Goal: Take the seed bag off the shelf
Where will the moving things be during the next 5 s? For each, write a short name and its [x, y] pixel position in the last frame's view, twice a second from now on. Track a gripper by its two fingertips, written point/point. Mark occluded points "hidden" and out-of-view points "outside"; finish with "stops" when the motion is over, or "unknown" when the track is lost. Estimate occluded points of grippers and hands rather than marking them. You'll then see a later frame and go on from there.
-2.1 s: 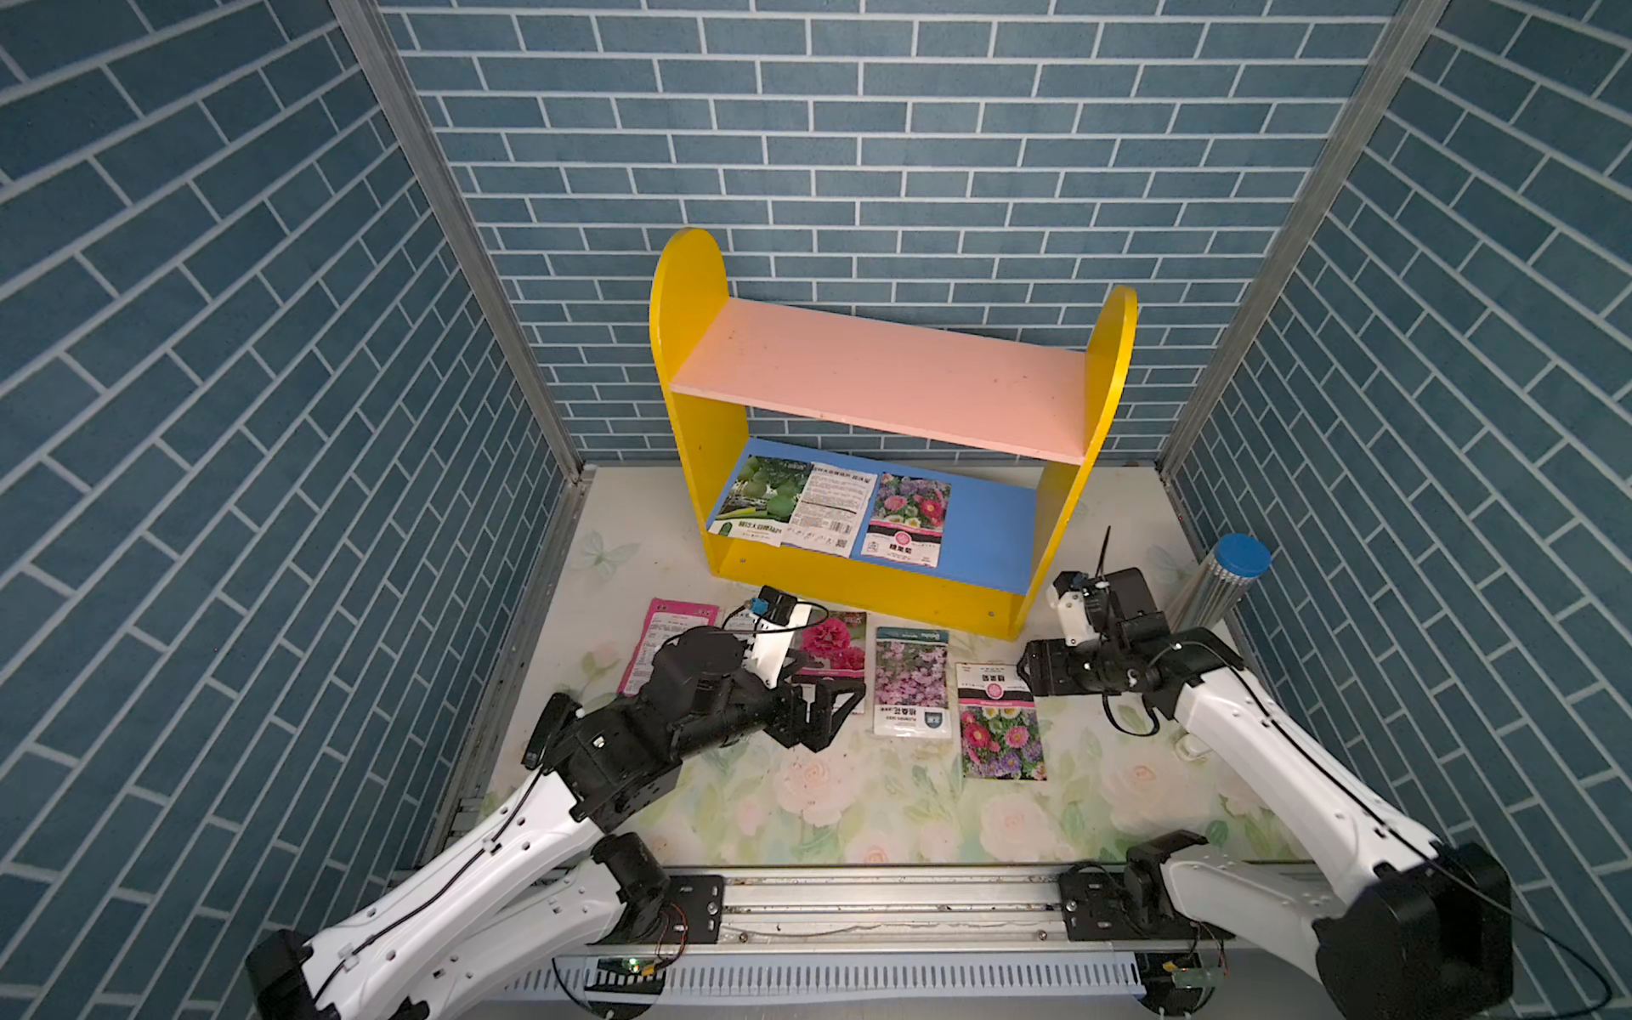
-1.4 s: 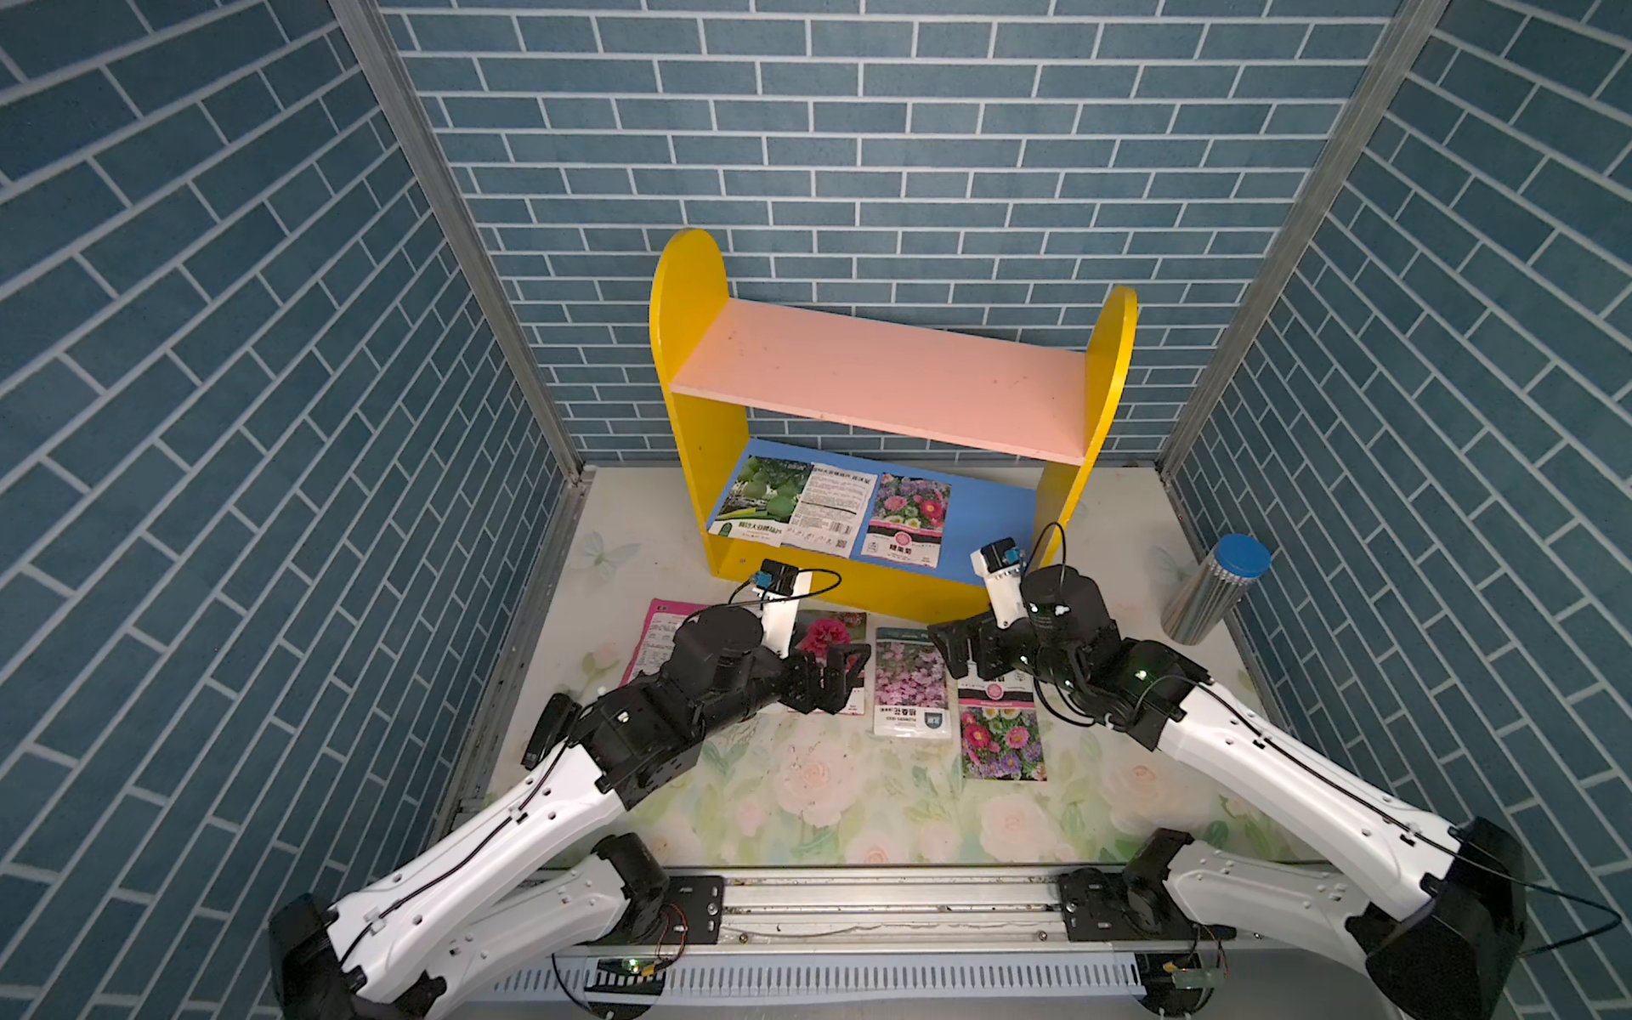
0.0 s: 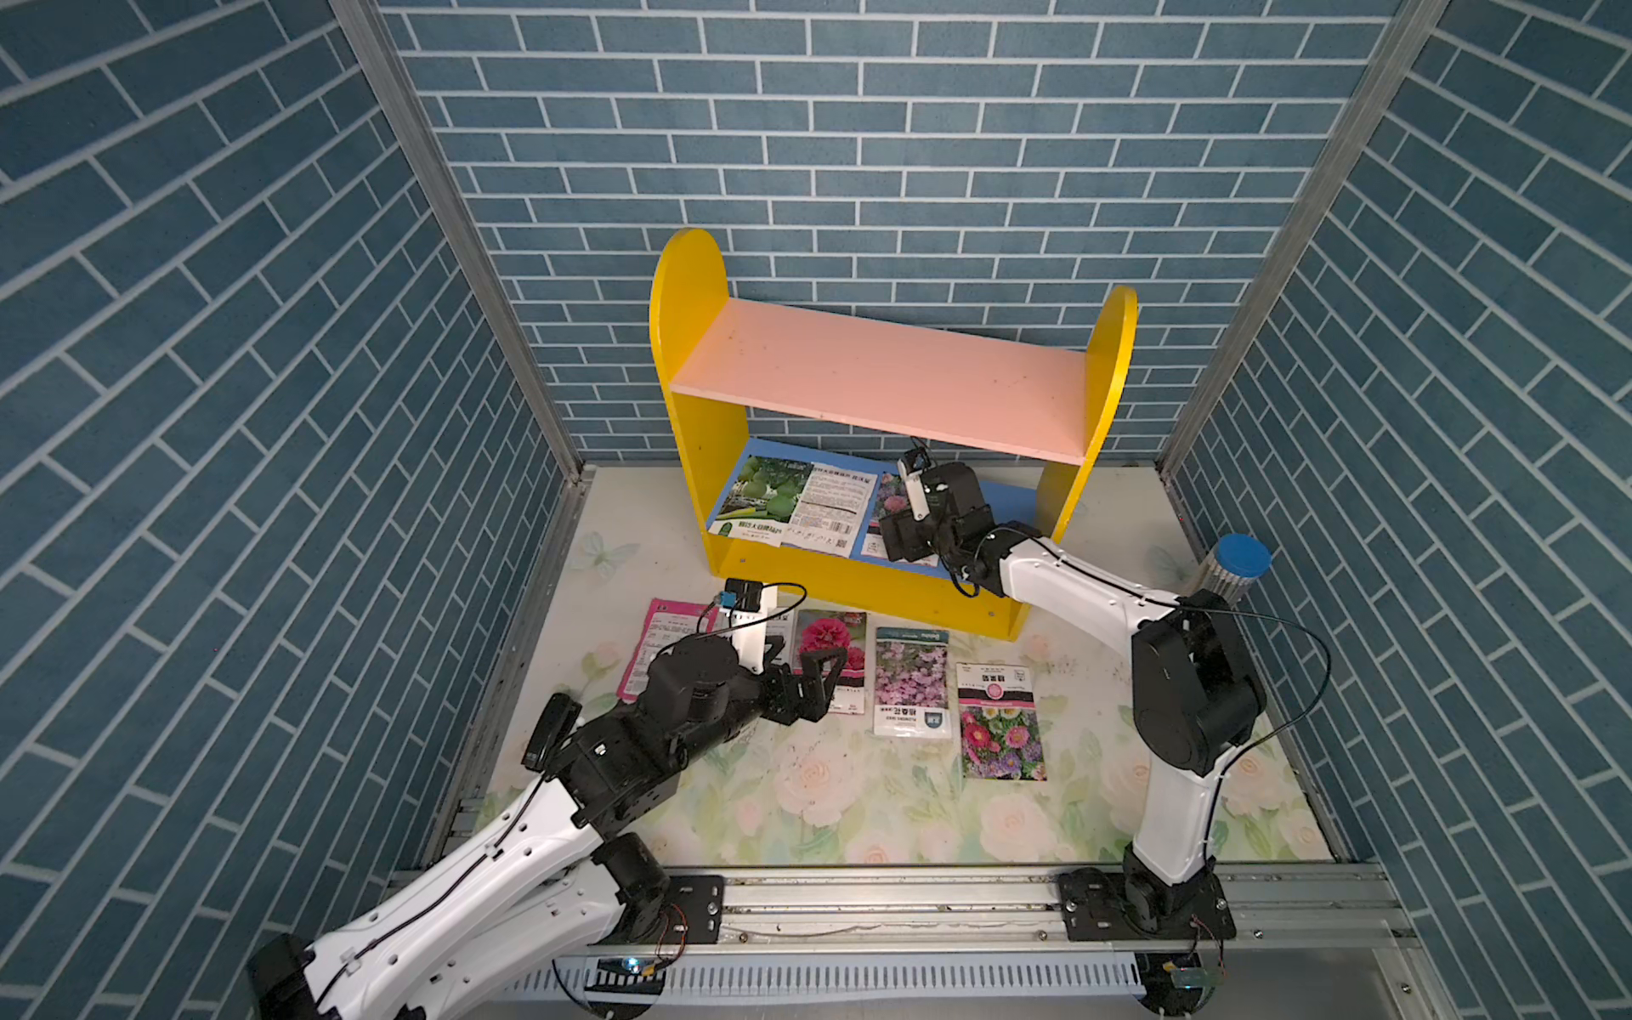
mixed-colour flower seed bag: [905, 520] [901, 541] [900, 547] [903, 548] [908, 548] [910, 546] [921, 543] [917, 569] [924, 589] [938, 607] [945, 632]
robot's left gripper: [784, 641]/[845, 655] [797, 643]/[857, 654] [819, 636]/[876, 640] [840, 620]/[885, 609] [870, 599]/[905, 586] [884, 584]/[901, 576] [896, 577]/[898, 576] [893, 591]/[895, 592] [879, 633]/[880, 635] [887, 648]/[888, 650] [886, 637]/[894, 647]
robot's right gripper: [882, 526]/[934, 506] [889, 553]/[940, 531] [892, 548]/[946, 525] [914, 567]/[969, 537] [938, 610]/[988, 574] [942, 622]/[992, 587] [948, 630]/[997, 598] [967, 638]/[1001, 617] [968, 632]/[978, 611] [970, 623]/[969, 612] [968, 618]/[968, 617]

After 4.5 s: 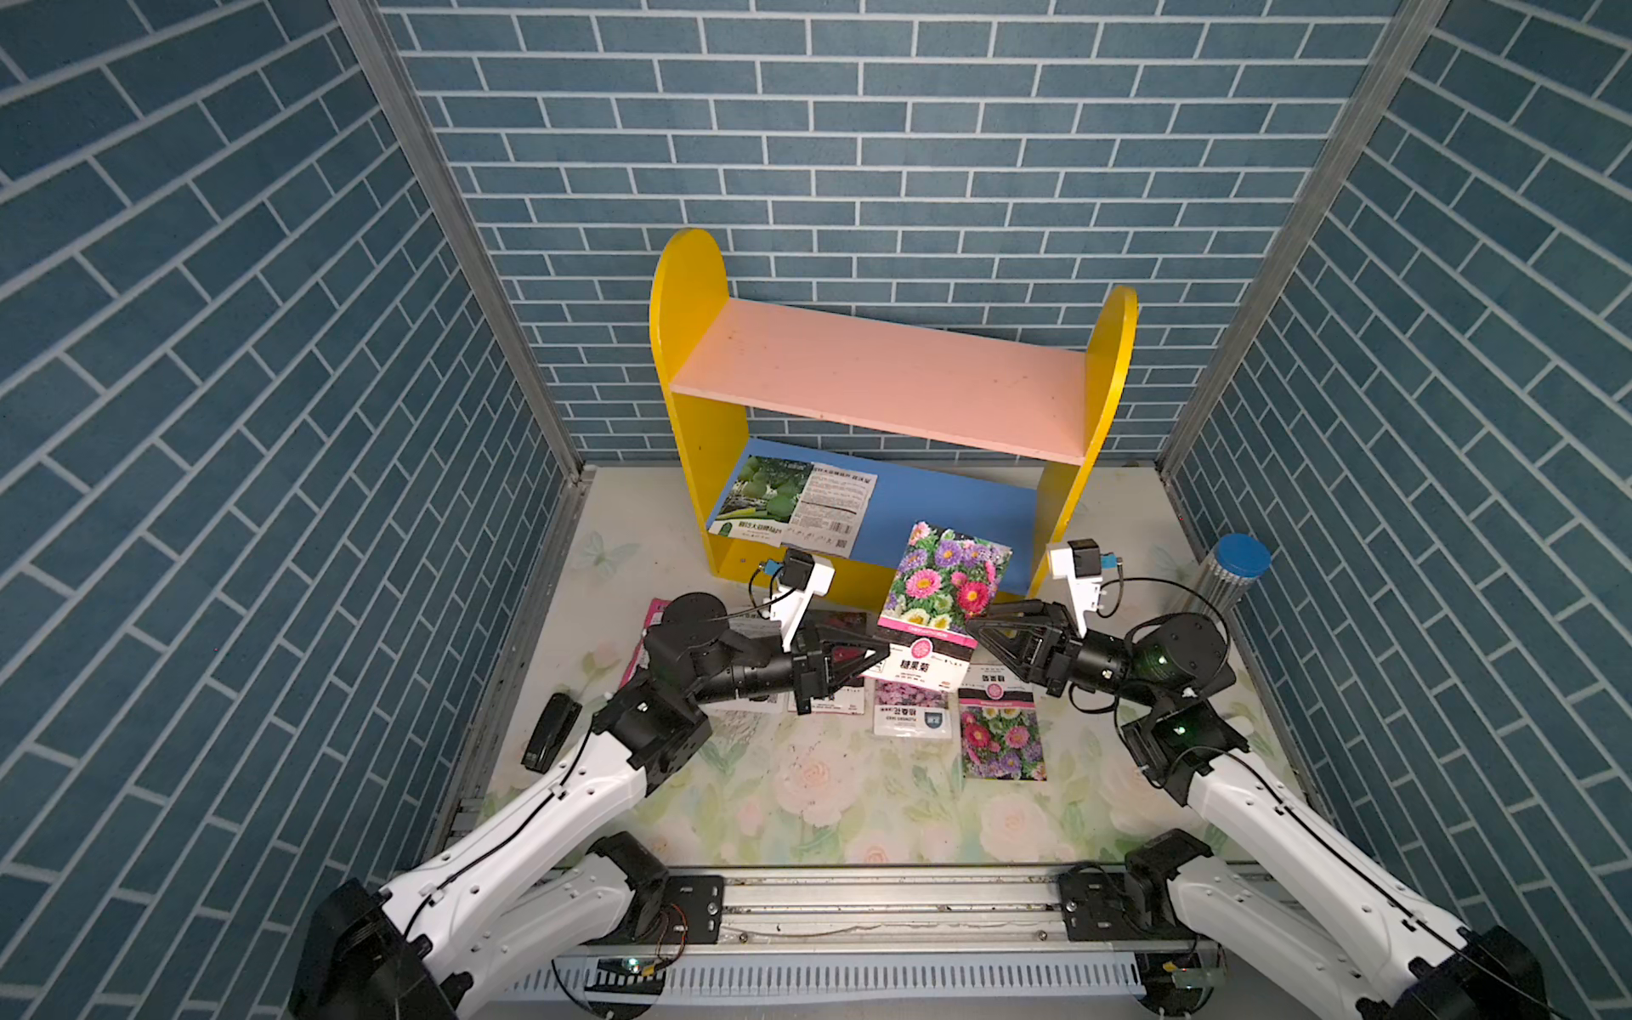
mixed-colour flower seed bag: [938, 607] [945, 632] [952, 658] [934, 745] [918, 802] [910, 810] [908, 808] [913, 778] [894, 794] stops
robot's left gripper: [887, 648]/[888, 650] [886, 637]/[894, 647] [830, 614]/[879, 645] [807, 617]/[861, 646] [803, 621]/[857, 649] stops
robot's right gripper: [970, 623]/[969, 612] [968, 618]/[968, 617] [973, 647]/[974, 646] [943, 753]/[944, 753] [935, 798]/[936, 798] [926, 808]/[928, 808] [928, 799]/[929, 799] [930, 772]/[931, 773] [912, 789]/[914, 789] stops

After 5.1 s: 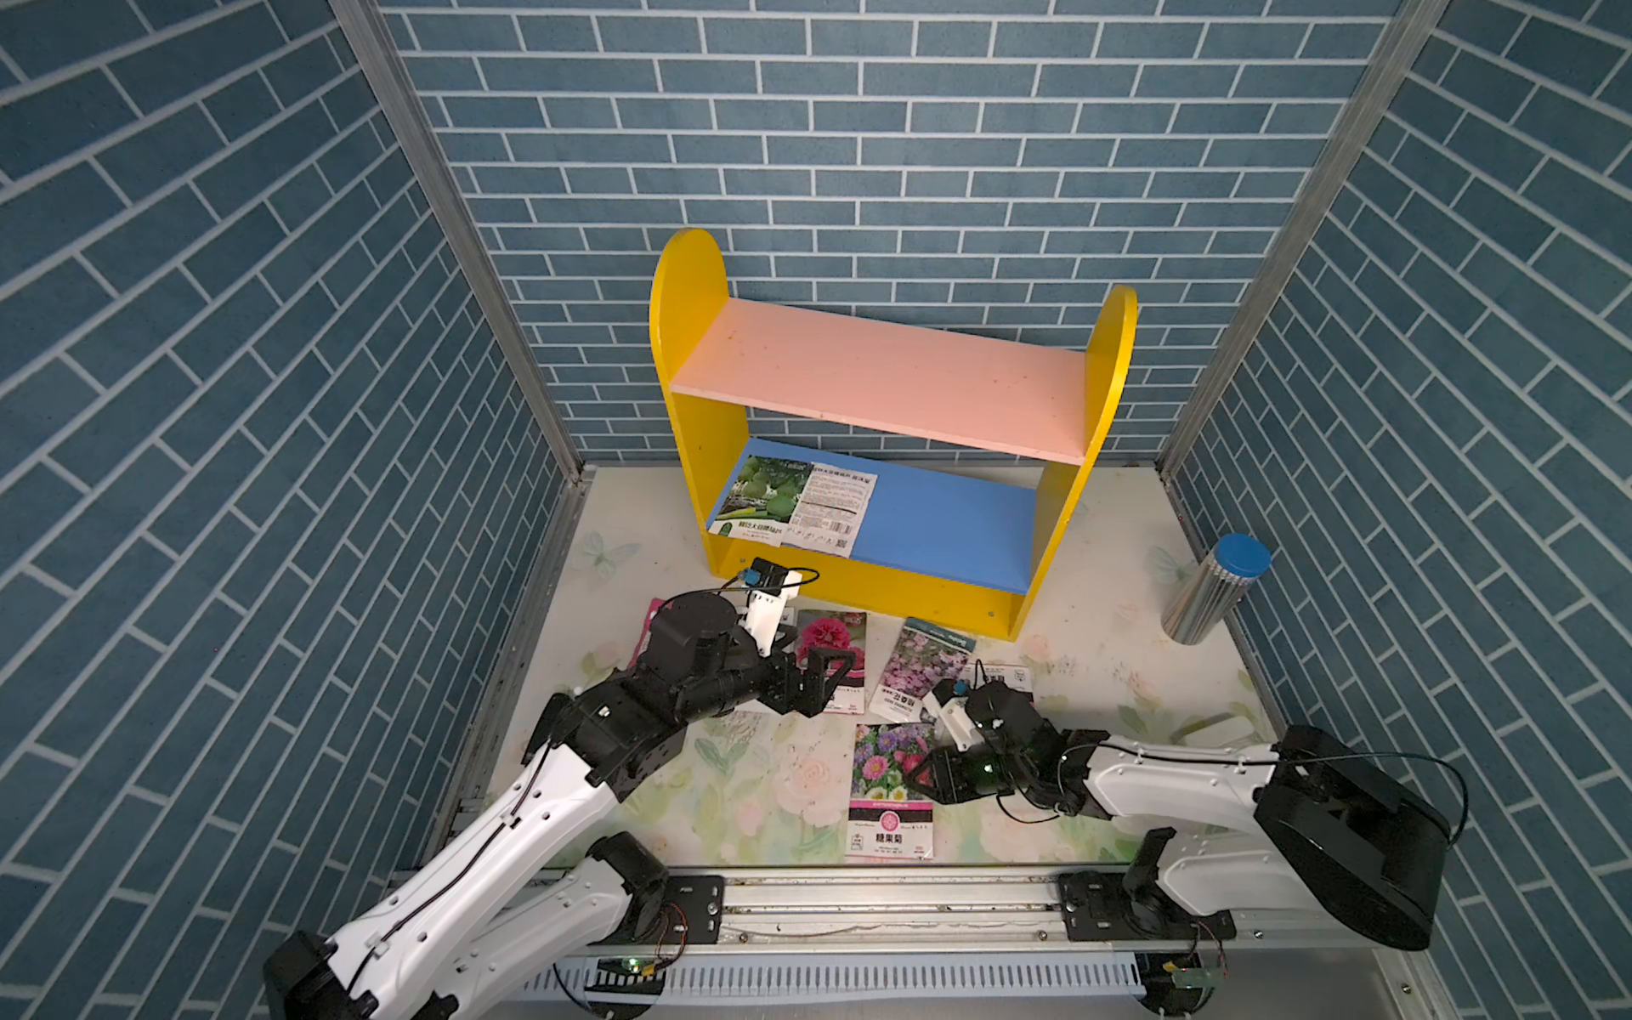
robot's left gripper: [798, 633]/[854, 659] [799, 633]/[854, 659] [791, 608]/[853, 625] [811, 557]/[875, 567] [813, 521]/[875, 528] [825, 523]/[884, 530] [863, 524]/[919, 527] [880, 514]/[936, 517] [811, 509]/[871, 507] [705, 546]/[756, 521] [721, 559]/[759, 529]
robot's right gripper: [907, 783]/[921, 780] [933, 774]/[962, 767] [910, 730]/[955, 706] [934, 664]/[983, 633] [948, 650]/[1003, 621] [949, 651]/[1005, 623] [953, 655]/[1009, 628] [957, 657]/[1013, 630] [955, 660]/[1010, 633] stops

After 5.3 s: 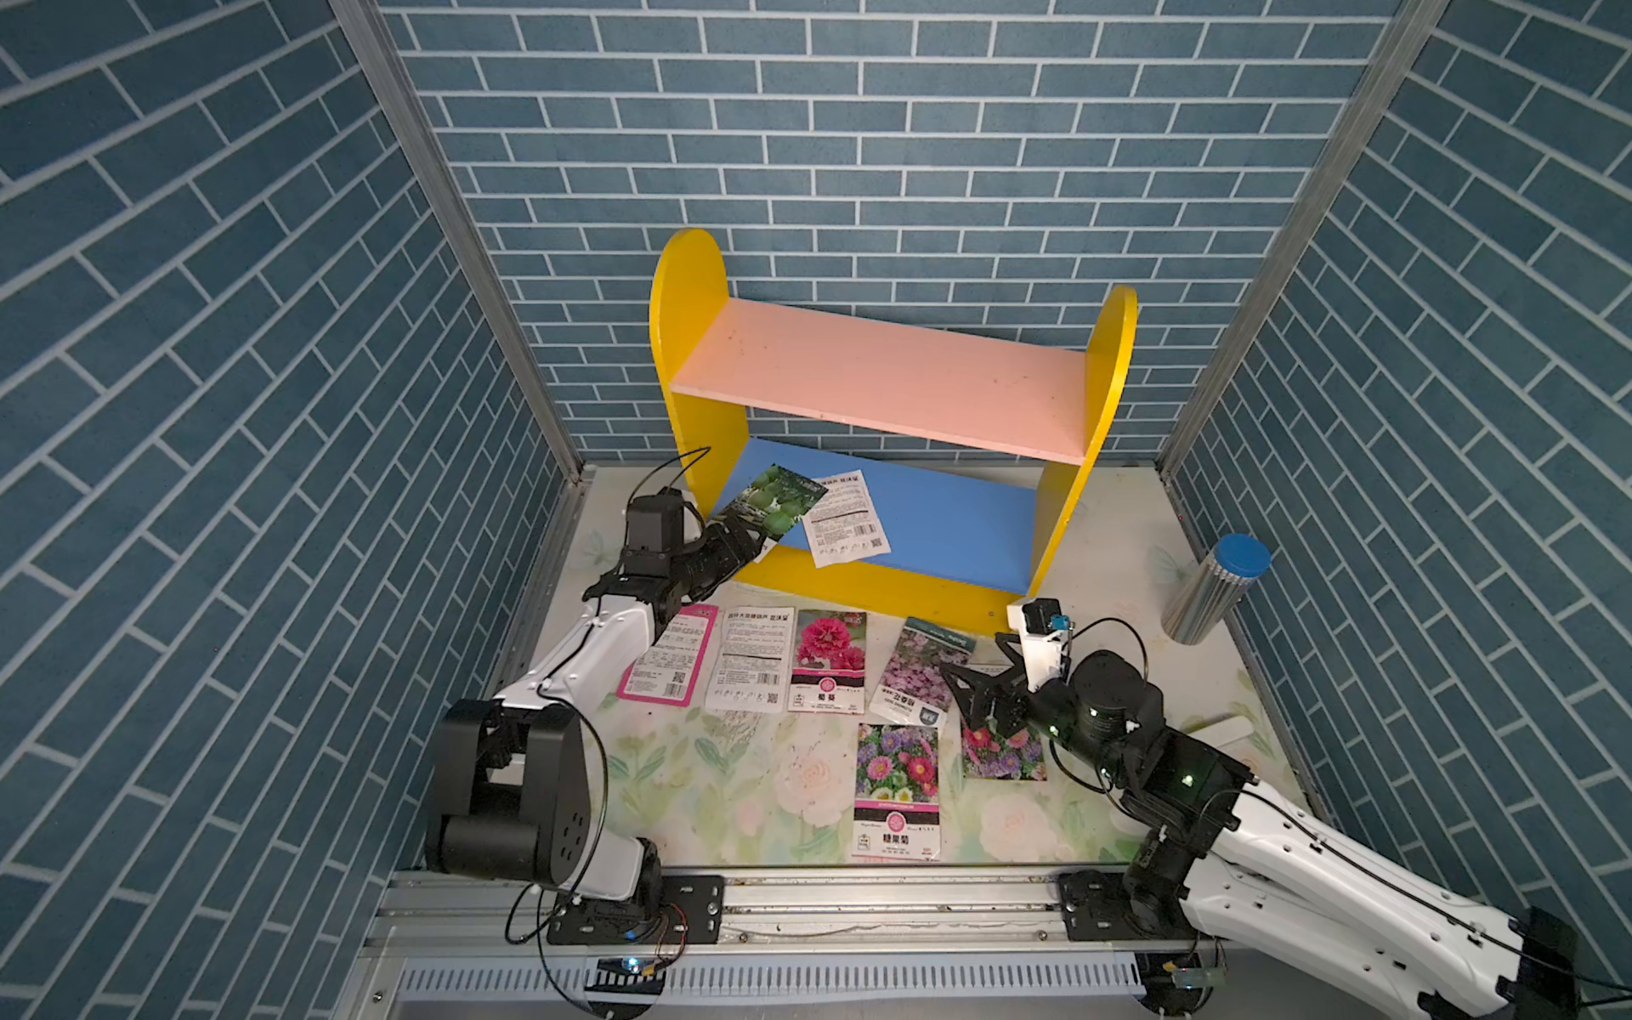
green vegetable seed bag: [770, 510] [770, 510] [768, 492] [747, 477] [768, 507] [788, 538] [809, 551] [829, 550] [859, 592] [861, 646] [870, 653]
robot's left gripper: [729, 561]/[764, 531] [742, 557]/[764, 535] [754, 536]/[756, 534] [754, 511]/[755, 509] [749, 551]/[751, 550] [785, 596]/[785, 596] [803, 614]/[803, 613] [801, 604]/[824, 593] [769, 587]/[820, 587] [827, 622]/[842, 629] [838, 634]/[840, 636]
robot's right gripper: [942, 667]/[995, 639] [938, 668]/[991, 640] [940, 667]/[993, 639] [938, 657]/[986, 633] [889, 632]/[913, 618] [851, 593]/[854, 579] [839, 574]/[837, 566] [854, 566]/[854, 566] [875, 616]/[875, 615] [885, 664]/[884, 663] [889, 663]/[889, 656]

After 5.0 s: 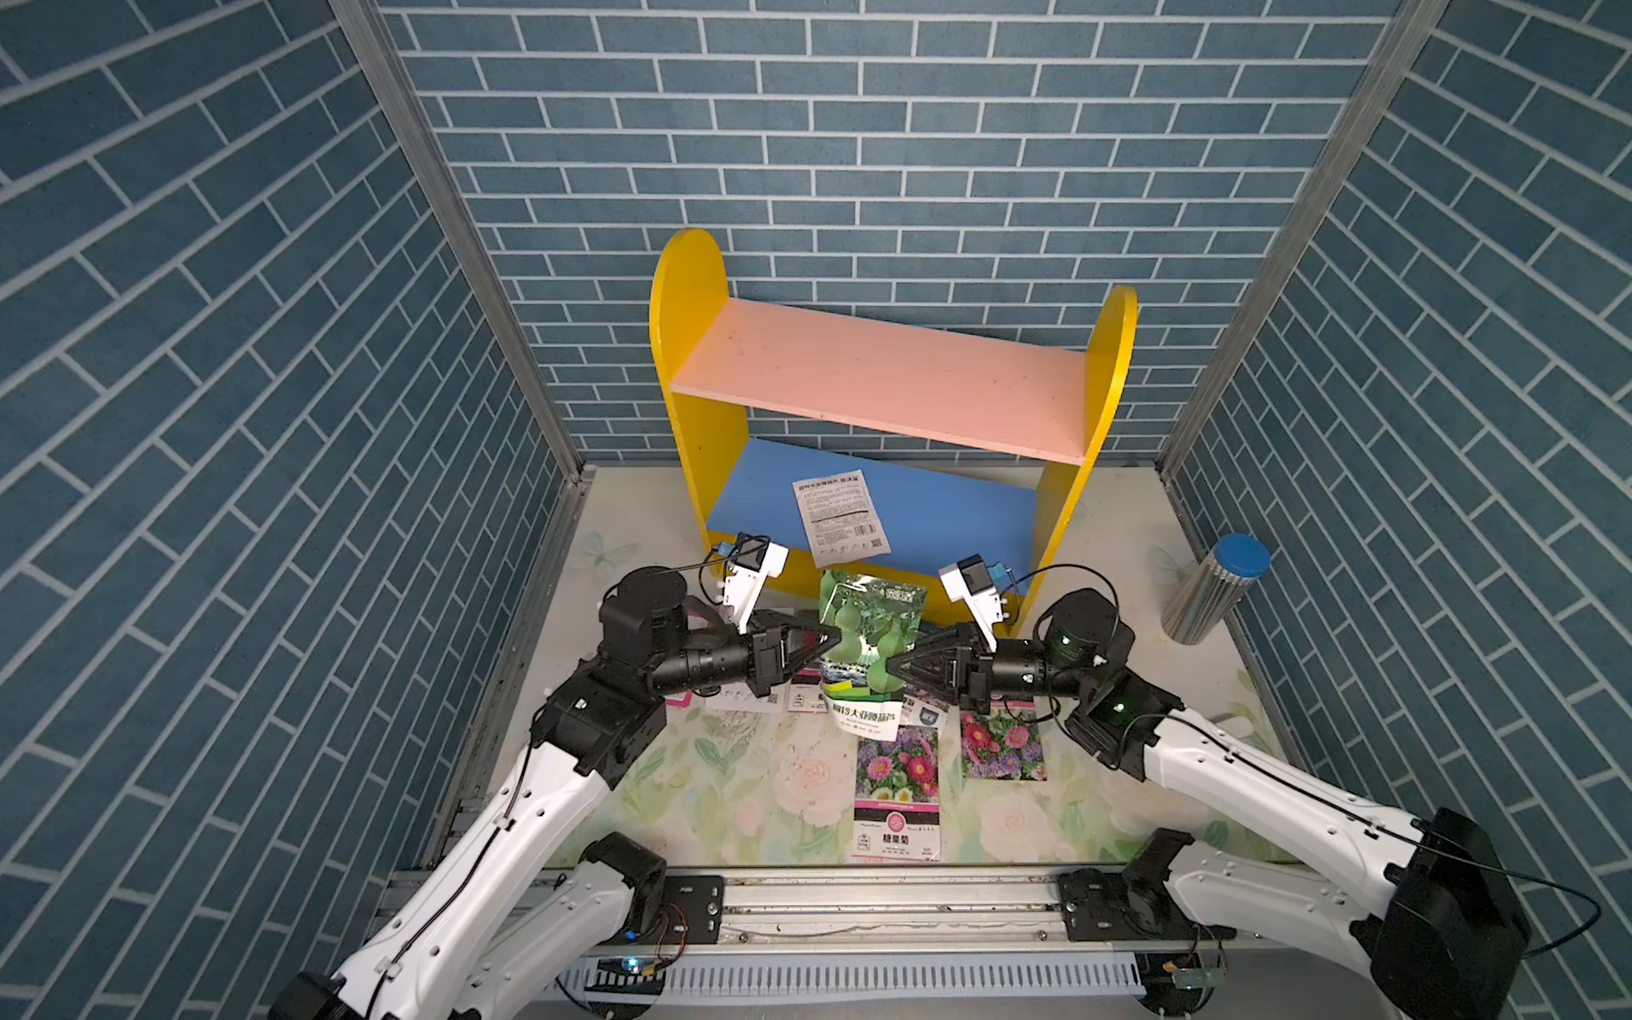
green vegetable seed bag: [870, 653] [864, 658] [853, 686] [824, 745] [800, 776] [795, 778] [806, 778] stops
robot's left gripper: [838, 634]/[840, 636] [832, 637]/[840, 642] [763, 601]/[821, 609] [705, 588]/[776, 593] [702, 596]/[773, 602] [705, 604]/[775, 611] [708, 604]/[777, 611] [713, 601]/[782, 607] [746, 597]/[809, 594] [774, 581]/[821, 555] [795, 578]/[826, 551]
robot's right gripper: [889, 663]/[889, 656] [893, 636]/[893, 635] [890, 657]/[891, 656] [843, 724]/[844, 723] [817, 754]/[818, 753] [821, 750]/[822, 750] [827, 748]/[840, 744] [836, 733]/[861, 723] [847, 705]/[888, 681] [909, 661]/[952, 633] [944, 647]/[986, 625]

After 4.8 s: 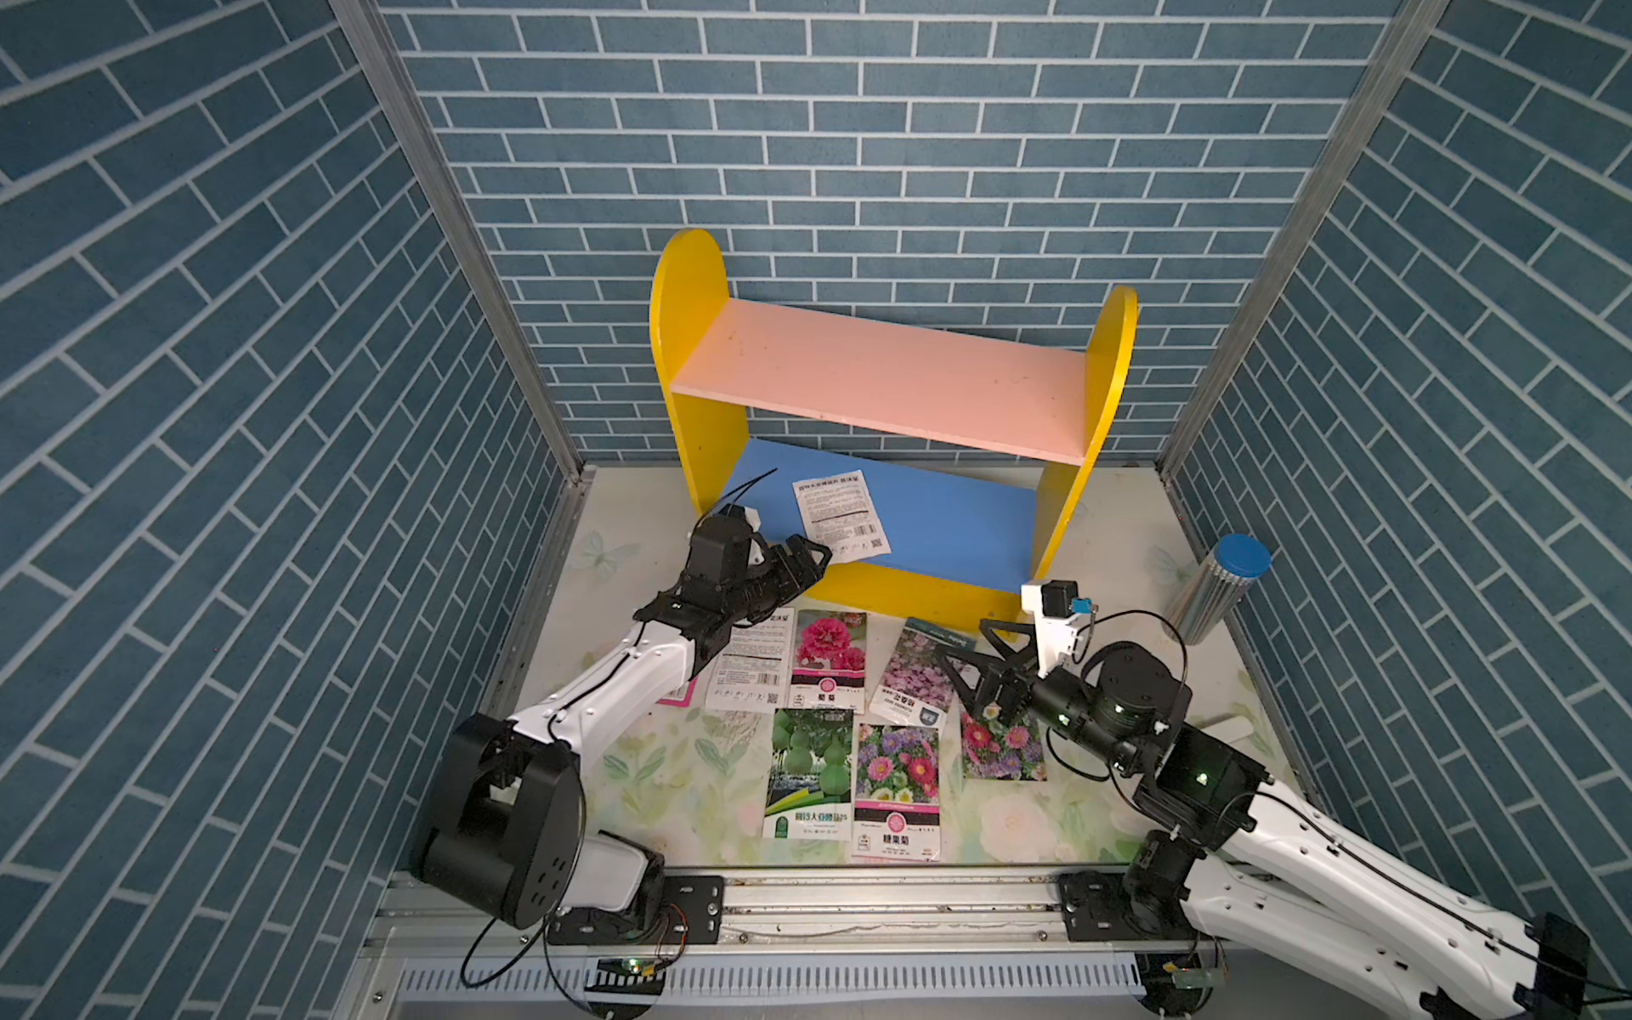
white seed bag with printed text: [839, 515] [839, 515] [839, 515] [854, 520] [893, 544] [921, 577] [934, 602] [938, 613] [932, 635] [862, 688] [759, 724]
robot's left gripper: [790, 580]/[828, 551] [805, 568]/[830, 546] [819, 553]/[832, 541] [828, 550]/[830, 548] [855, 564]/[857, 564] [872, 618]/[874, 619] [876, 638]/[878, 640] [866, 640]/[873, 645] [806, 605]/[860, 625] [701, 590]/[777, 599] [639, 627]/[722, 628]
robot's right gripper: [938, 648]/[980, 624] [950, 649]/[991, 629] [957, 651]/[997, 633] [956, 655]/[996, 637] [959, 632]/[984, 618] [968, 627]/[973, 609] [972, 621]/[971, 602] [975, 616]/[975, 615] [981, 626]/[981, 625] [903, 688]/[904, 688] [784, 704]/[785, 703]

